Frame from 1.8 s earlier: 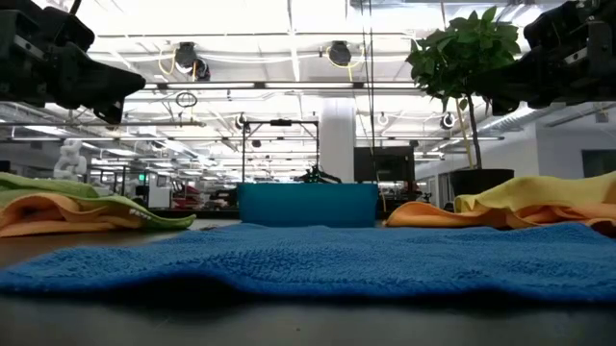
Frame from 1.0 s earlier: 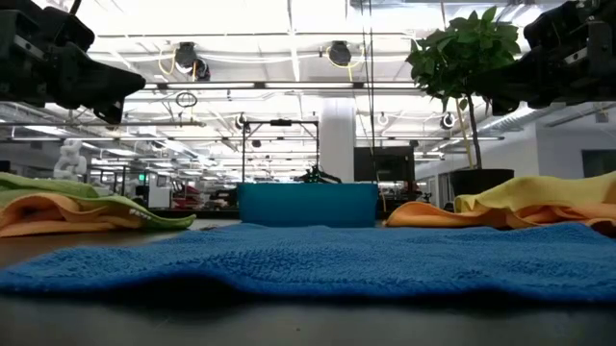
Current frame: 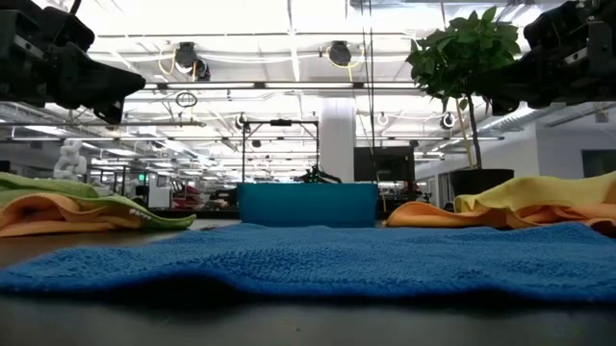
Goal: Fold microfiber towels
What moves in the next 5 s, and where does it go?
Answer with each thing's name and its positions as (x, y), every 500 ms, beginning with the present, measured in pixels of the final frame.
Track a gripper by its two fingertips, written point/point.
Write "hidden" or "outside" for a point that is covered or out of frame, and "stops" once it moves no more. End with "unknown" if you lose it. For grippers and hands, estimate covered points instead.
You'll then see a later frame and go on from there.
right gripper: (470, 80)/(474, 86) (470, 80)/(474, 86) (470, 80)/(474, 86) (469, 75)/(472, 82) (467, 61)/(470, 69) (467, 48)/(469, 58) (460, 99)/(461, 105) (470, 187)/(465, 184) (465, 219)/(458, 215) (461, 229)/(454, 225) (458, 212)/(453, 210)

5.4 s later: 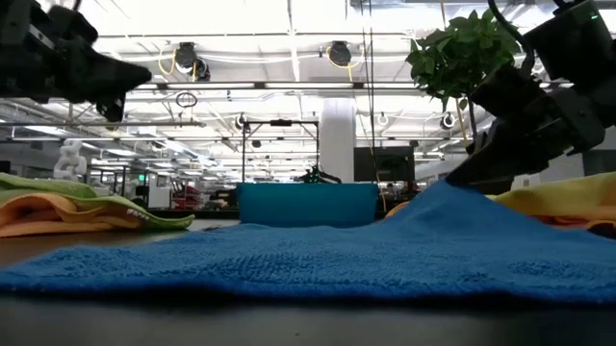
blue microfiber towel: (350, 254) (352, 253) (353, 252) (355, 251) (354, 250) (350, 248) (339, 235) (331, 214) (331, 208) (334, 213) (337, 219)
left gripper: (150, 73)/(149, 79) (174, 117)/(184, 139) (235, 153)/(242, 170) (252, 214)/(258, 213) (252, 226)/(258, 222) (241, 225)/(247, 221) (228, 199)/(234, 196) (228, 160)/(234, 156) (206, 157)/(211, 153) (178, 174)/(184, 168) (162, 184)/(170, 177)
right gripper: (449, 184)/(445, 180) (447, 181)/(441, 176) (445, 178)/(439, 172) (444, 176)/(438, 171) (444, 177)/(438, 172) (446, 180)/(440, 175) (437, 175)/(431, 170) (424, 159)/(418, 155) (436, 146)/(429, 141) (478, 162)/(469, 155) (509, 173)/(499, 166)

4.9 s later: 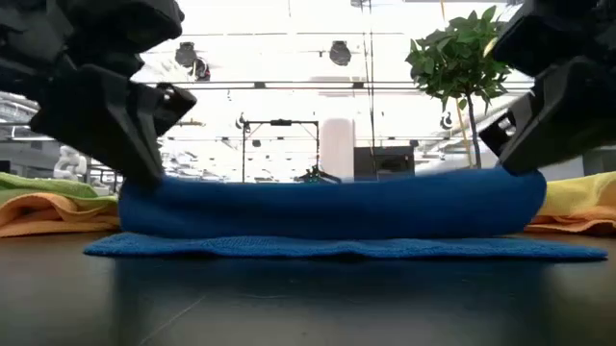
blue microfiber towel: (337, 217) (339, 225) (342, 233) (344, 237) (344, 237) (344, 237) (345, 238) stops
left gripper: (155, 186)/(163, 180) (190, 176)/(197, 169) (225, 165)/(232, 158) (265, 148)/(272, 141) (292, 131)/(299, 123) (290, 117)/(295, 120) (283, 98)/(288, 118) (266, 92)/(273, 116) (257, 95)/(264, 119) (253, 99)/(260, 122) (253, 100)/(261, 121)
right gripper: (512, 174)/(501, 166) (498, 171)/(489, 164) (484, 169)/(476, 162) (511, 175)/(492, 171) (580, 199)/(540, 195) (609, 217)/(554, 212) (613, 228)/(552, 221) (606, 250)/(563, 236) (603, 253)/(569, 239) (597, 250)/(566, 238) (585, 246)/(550, 235)

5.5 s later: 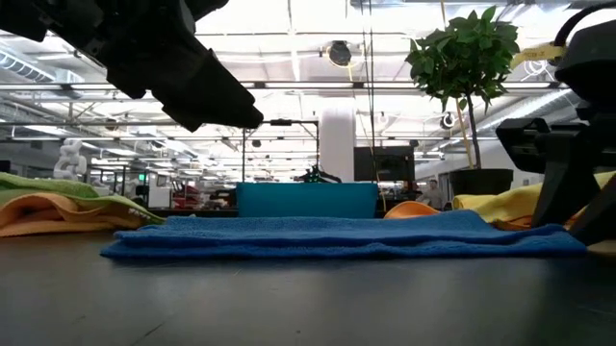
blue microfiber towel: (349, 237) (350, 237) (350, 237) (352, 238) (368, 240) (418, 244) (439, 245) (433, 243) (416, 238) (406, 235) (406, 235)
left gripper: (254, 100)/(262, 120) (263, 110)/(266, 127) (257, 130)/(260, 137) (223, 211)/(232, 205) (210, 233)/(227, 226) (240, 172)/(250, 167) (238, 192)/(246, 186) (230, 222)/(238, 216) (243, 189)/(251, 183) (280, 178)/(289, 169) (351, 199)/(363, 184)
right gripper: (572, 241)/(535, 232) (584, 227)/(547, 220) (540, 208)/(513, 201) (464, 205)/(451, 199) (501, 226)/(486, 222) (583, 199)/(566, 192) (583, 208)/(565, 202) (523, 215)/(505, 211) (455, 184)/(441, 178) (405, 170)/(395, 164) (384, 182)/(377, 176)

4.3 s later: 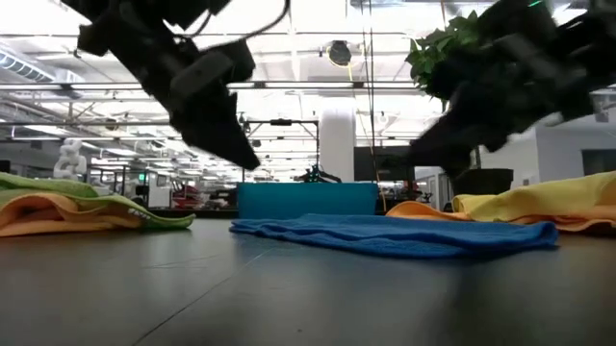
blue microfiber towel: (406, 235) (406, 235) (392, 236) (357, 240) (321, 244) (321, 244) (319, 240) (312, 225) stops
left gripper: (251, 169)/(259, 163) (323, 191)/(334, 178) (341, 191)/(352, 176) (278, 158)/(287, 149) (215, 125)/(221, 121) (216, 145)/(221, 128) (227, 143)/(231, 126) (251, 147)/(258, 131) (266, 170)/(274, 157) (269, 192)/(277, 185) (264, 193)/(270, 187)
right gripper: (414, 165)/(402, 159) (392, 177)/(384, 171) (373, 185)/(367, 177) (356, 187)/(349, 174) (340, 189)/(332, 171) (311, 217)/(298, 211) (306, 208)/(300, 204) (298, 152)/(294, 148) (302, 146)/(298, 141) (307, 150)/(303, 145) (320, 151)/(315, 146)

